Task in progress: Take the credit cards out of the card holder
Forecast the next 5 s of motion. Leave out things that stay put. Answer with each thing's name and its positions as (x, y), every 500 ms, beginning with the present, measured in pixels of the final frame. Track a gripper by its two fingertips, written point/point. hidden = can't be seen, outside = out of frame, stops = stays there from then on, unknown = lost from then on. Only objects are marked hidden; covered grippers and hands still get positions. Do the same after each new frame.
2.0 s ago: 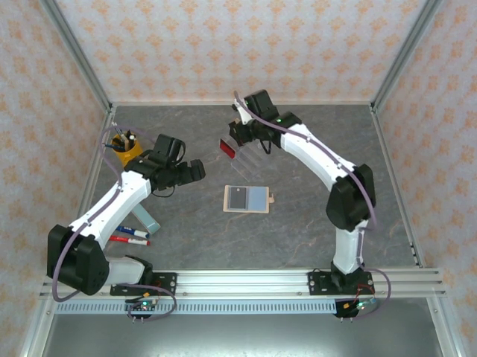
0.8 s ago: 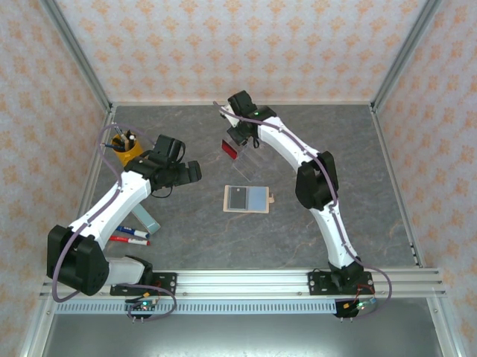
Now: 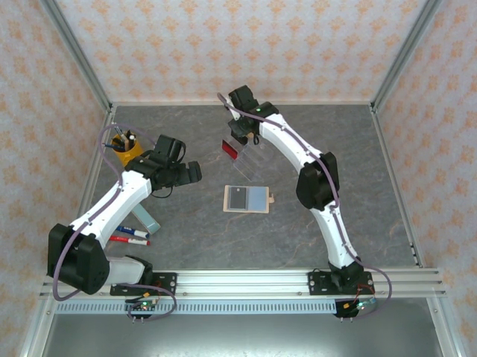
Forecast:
black credit card: (238, 198) (238, 198) (238, 198) (238, 198) (239, 197) (240, 196) (242, 196) hidden hidden (255, 198) (254, 198)
robot's left gripper: (168, 180)/(194, 174) (171, 182)/(197, 175) (186, 190)/(209, 181) (195, 192)/(213, 184) (222, 198)/(230, 195) (230, 199)/(236, 197) (234, 200)/(240, 197) (244, 195)/(249, 192) (249, 198)/(256, 195) (245, 196)/(249, 194) (245, 199)/(250, 196)
robot's right gripper: (238, 128)/(244, 124) (250, 162)/(266, 160) (239, 198)/(256, 198) (245, 200)/(257, 201) (248, 200)/(256, 201) (249, 200)/(256, 201) (249, 199)/(256, 201) (256, 189)/(266, 191) (267, 184)/(276, 187) (261, 194)/(264, 195) (262, 199)/(265, 200)

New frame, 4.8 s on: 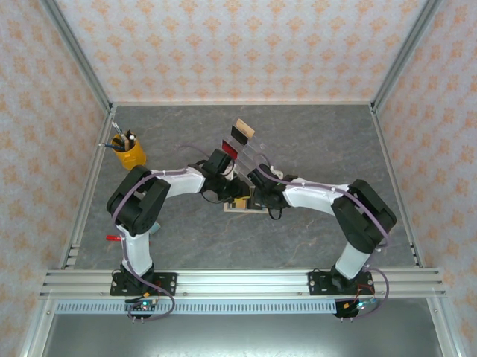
black credit card: (254, 198) (253, 197) (252, 197) (247, 197) (231, 184) (227, 166) (227, 160) (231, 159) (232, 139) (235, 135) (238, 136)
robot's left gripper: (245, 198)/(250, 196) (246, 199)/(251, 196) (246, 198)/(248, 197) (242, 196)/(242, 196) (227, 186)/(227, 186) (222, 165)/(222, 165) (223, 160)/(223, 160) (213, 174)/(218, 167) (183, 186)/(204, 174) (176, 189)/(198, 177) (176, 190)/(198, 178)
robot's right gripper: (262, 199)/(265, 200) (258, 198)/(261, 199) (259, 198)/(262, 198) (265, 197)/(267, 198) (260, 186)/(269, 189) (234, 164)/(242, 171) (231, 158)/(234, 163) (236, 163)/(236, 163) (238, 138)/(238, 138) (233, 132)/(233, 132) (239, 131)/(239, 131)

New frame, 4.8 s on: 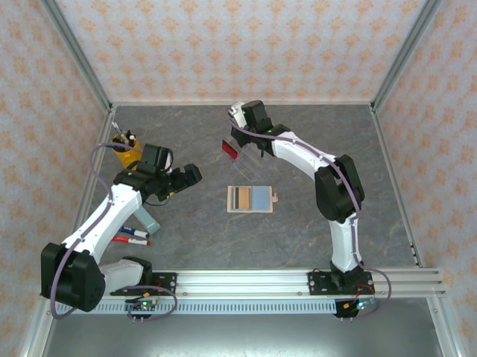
robot's left gripper: (175, 189)/(198, 178) (176, 191)/(199, 179) (177, 191)/(199, 179) (181, 191)/(202, 179) (204, 199)/(225, 190) (224, 192)/(234, 187) (232, 193)/(235, 192) (232, 195)/(234, 194) (232, 195)/(233, 195) (232, 191)/(234, 190) (231, 195)/(232, 194)
robot's right gripper: (239, 128)/(239, 128) (239, 132)/(241, 130) (241, 133)/(247, 130) (253, 160)/(267, 162) (244, 188)/(252, 193) (244, 193)/(250, 197) (245, 194)/(251, 198) stops

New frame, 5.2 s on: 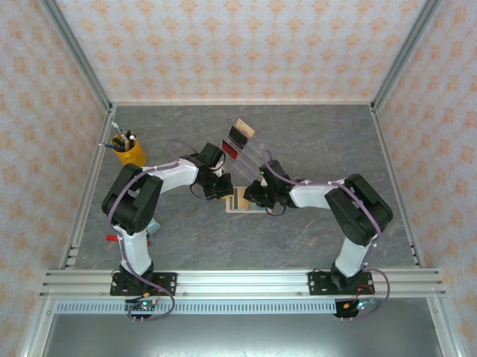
robot's right gripper: (245, 197)/(248, 199) (246, 197)/(248, 198) (252, 198)/(252, 198) (250, 200)/(252, 201) (247, 202)/(250, 204) (247, 204)/(247, 204) (250, 202)/(250, 202) (255, 202)/(255, 202) (254, 204)/(254, 204) (249, 201)/(254, 203) (250, 201)/(251, 202)

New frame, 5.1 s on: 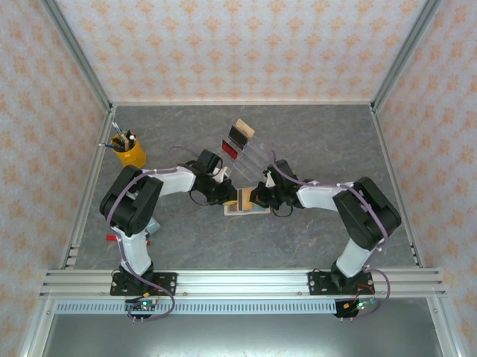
gold credit card: (245, 199) (254, 177) (250, 150) (244, 125) stops
robot's left gripper: (235, 202)/(237, 201) (213, 186)/(228, 180) (179, 188)/(204, 182) (173, 189)/(199, 183) (176, 191)/(202, 185) (177, 193)/(202, 186) (177, 193)/(202, 186) (172, 191)/(198, 184) (172, 193)/(198, 184) (184, 195)/(207, 186) (206, 201)/(219, 196)
robot's right gripper: (250, 200)/(251, 200) (261, 189)/(261, 189) (249, 135)/(249, 135) (243, 122)/(243, 122) (247, 126)/(247, 126) (247, 127)/(250, 125) (246, 127)/(255, 122) (239, 173)/(255, 170) (235, 195)/(251, 194) (239, 202)/(253, 201) (240, 201)/(251, 201)

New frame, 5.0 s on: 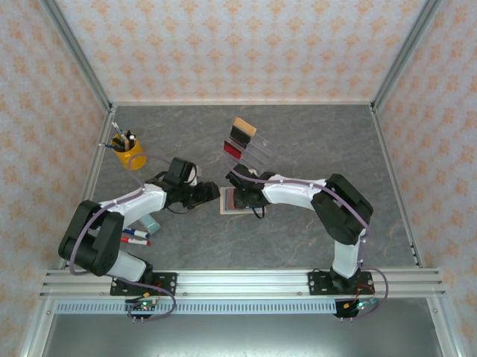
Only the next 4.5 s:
beige card holder: (243, 200) (242, 199) (242, 199) (242, 199) (242, 199) (245, 200) (249, 200) stops
red credit card: (235, 199) (234, 198) (234, 198) (235, 198) (235, 197) (240, 197) (244, 197) (250, 196) (258, 197) (262, 199)
robot's left gripper: (205, 201)/(218, 195) (224, 201)/(229, 199) (225, 201)/(230, 198) (225, 201)/(230, 199) (227, 202)/(231, 201) (230, 203)/(234, 201) (237, 203)/(240, 201) (243, 199)/(247, 196) (257, 199)/(261, 196) (252, 196)/(257, 193)
robot's right gripper: (240, 201)/(251, 201) (240, 200)/(249, 200) (240, 200)/(249, 200) (240, 200)/(249, 200) (241, 200)/(248, 200) (242, 199)/(249, 200) (246, 199)/(254, 201) (253, 191)/(263, 194) (267, 184)/(278, 190) (267, 187)/(277, 191)

